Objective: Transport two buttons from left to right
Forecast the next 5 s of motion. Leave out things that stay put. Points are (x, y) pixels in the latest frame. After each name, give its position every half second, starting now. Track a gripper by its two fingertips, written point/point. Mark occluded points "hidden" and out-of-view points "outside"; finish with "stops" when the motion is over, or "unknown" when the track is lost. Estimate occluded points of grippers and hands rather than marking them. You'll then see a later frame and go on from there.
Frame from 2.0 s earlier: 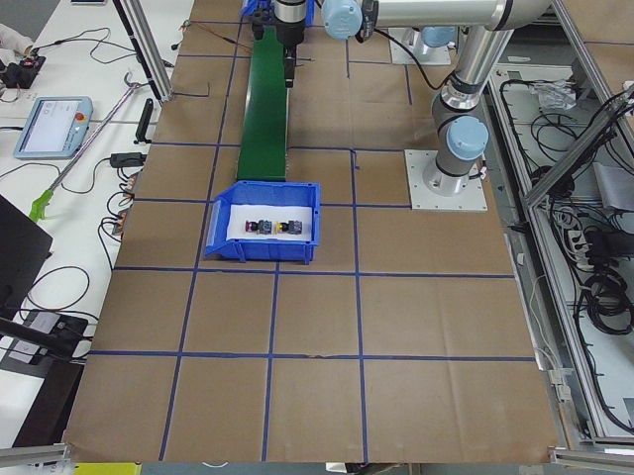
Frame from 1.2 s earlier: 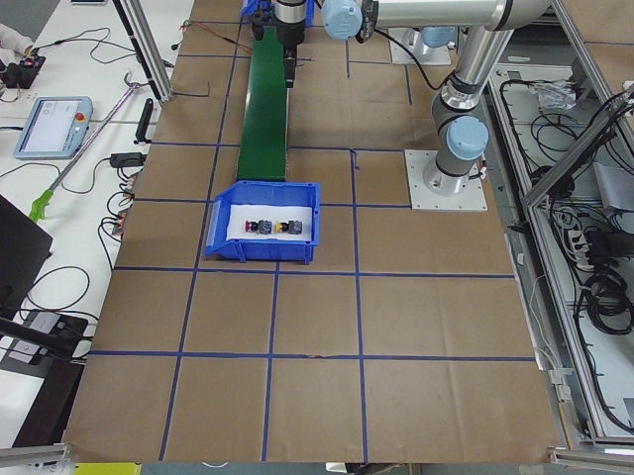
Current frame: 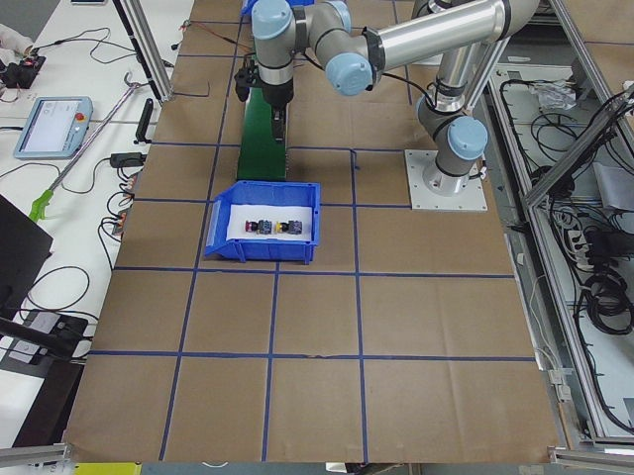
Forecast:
yellow push button: (289, 228) (289, 228) (289, 228) (289, 228) (289, 228) (289, 227) (285, 223) (281, 218) (266, 188) (251, 157) (249, 148)
robot's left gripper: (280, 144)/(283, 120) (287, 203)/(289, 175) (289, 217)/(290, 190) (291, 229)/(293, 204) (288, 238)/(290, 214) (288, 240)/(289, 217) (288, 235)/(289, 224) (280, 226)/(280, 215) (264, 200)/(266, 188) (245, 164)/(248, 153) (251, 151)/(253, 142)

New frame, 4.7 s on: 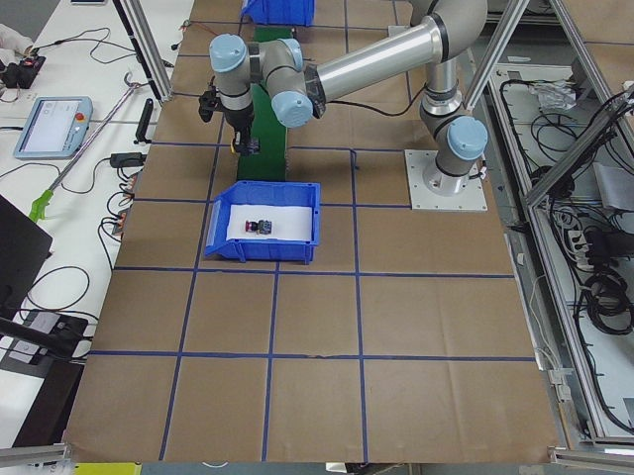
yellow push button: (246, 146) (252, 149) (258, 151) (260, 149) (260, 145) (261, 140) (261, 135) (261, 130) (261, 125) (262, 120) (263, 116)
robot's left gripper: (246, 155)/(248, 145) (253, 154)/(255, 144) (259, 160)/(261, 151) (256, 158)/(259, 144) (247, 145)/(251, 124) (237, 143)/(243, 121) (240, 187)/(245, 162) (252, 214)/(257, 188) (259, 226)/(264, 201) (261, 236)/(266, 212) (262, 238)/(266, 216)

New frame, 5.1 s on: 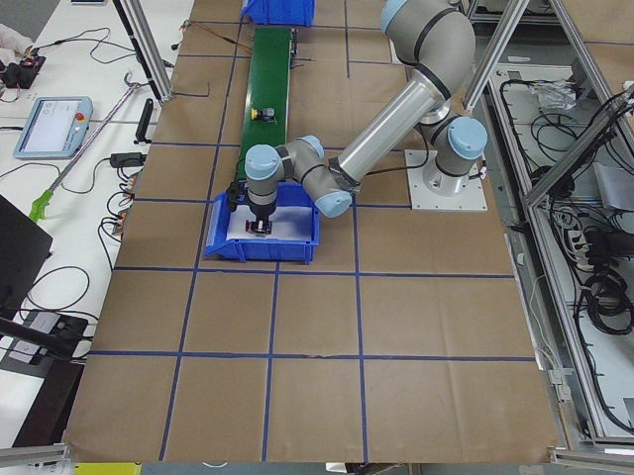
red push button: (259, 227) (260, 211) (261, 196) (261, 180) (260, 163) (259, 152) (258, 154) (257, 156) (257, 154) (258, 151) (258, 147)
robot's left gripper: (262, 236)/(265, 219) (258, 231)/(260, 221) (264, 208)/(266, 196) (270, 192)/(271, 180) (269, 178)/(270, 167) (264, 153)/(264, 143) (261, 151)/(261, 141) (261, 163)/(262, 154) (261, 164)/(262, 152) (257, 160)/(258, 140) (264, 140)/(265, 118)

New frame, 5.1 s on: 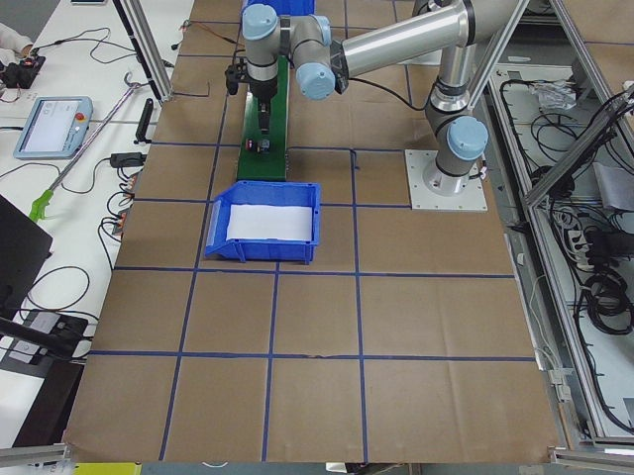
yellow push button: hidden (266, 65) (267, 64) (268, 60) (268, 56) (268, 52) (269, 49) (269, 46) hidden hidden hidden
red push button: (258, 145) (258, 141) (259, 136) (259, 132) (259, 127) (260, 123) (260, 118) (260, 114) (261, 110) (261, 106) (261, 102)
robot's left gripper: (266, 133)/(267, 112) (275, 108)/(279, 88) (283, 100)/(286, 81) (284, 97)/(288, 77) stops
robot's right gripper: outside (298, 4)/outside (275, 19)/(277, 5) (270, 30)/(273, 17) (270, 33)/(273, 20) (270, 42)/(273, 30) (271, 52)/(274, 40) (270, 52)/(272, 43) (270, 38)/(271, 32) outside outside

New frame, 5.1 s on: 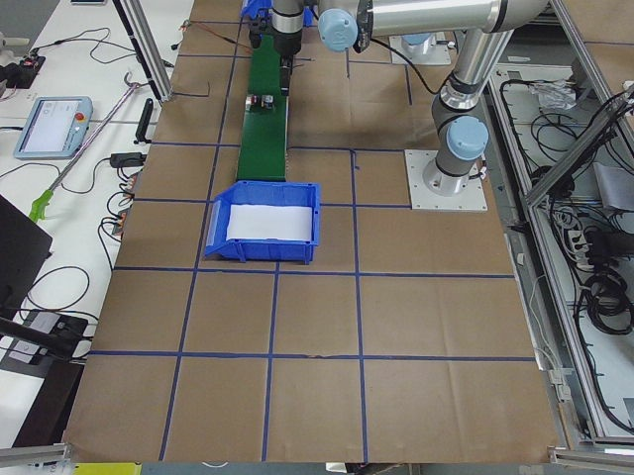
red push button: (262, 101) (262, 97) (263, 93) (264, 89) (264, 85) (264, 81) (265, 77) (265, 73) (266, 69) (266, 65) (266, 61)
robot's right gripper: outside outside outside (298, 3)/outside (298, 4)/outside outside outside outside outside (265, 11)/outside (262, 22)/(264, 8)

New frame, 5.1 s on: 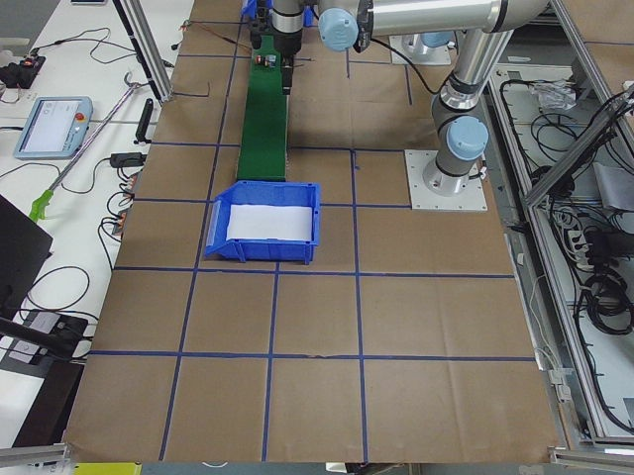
red push button: (266, 60) (267, 57) (267, 53) (267, 49) (267, 41) (267, 31) hidden hidden hidden hidden hidden
robot's right gripper: (262, 23)/(265, 9) (268, 31)/(270, 18) (269, 39)/(272, 26) (267, 48)/(270, 36) (269, 53)/(271, 42) (274, 41)/(275, 35) outside outside outside outside (276, 2)/outside

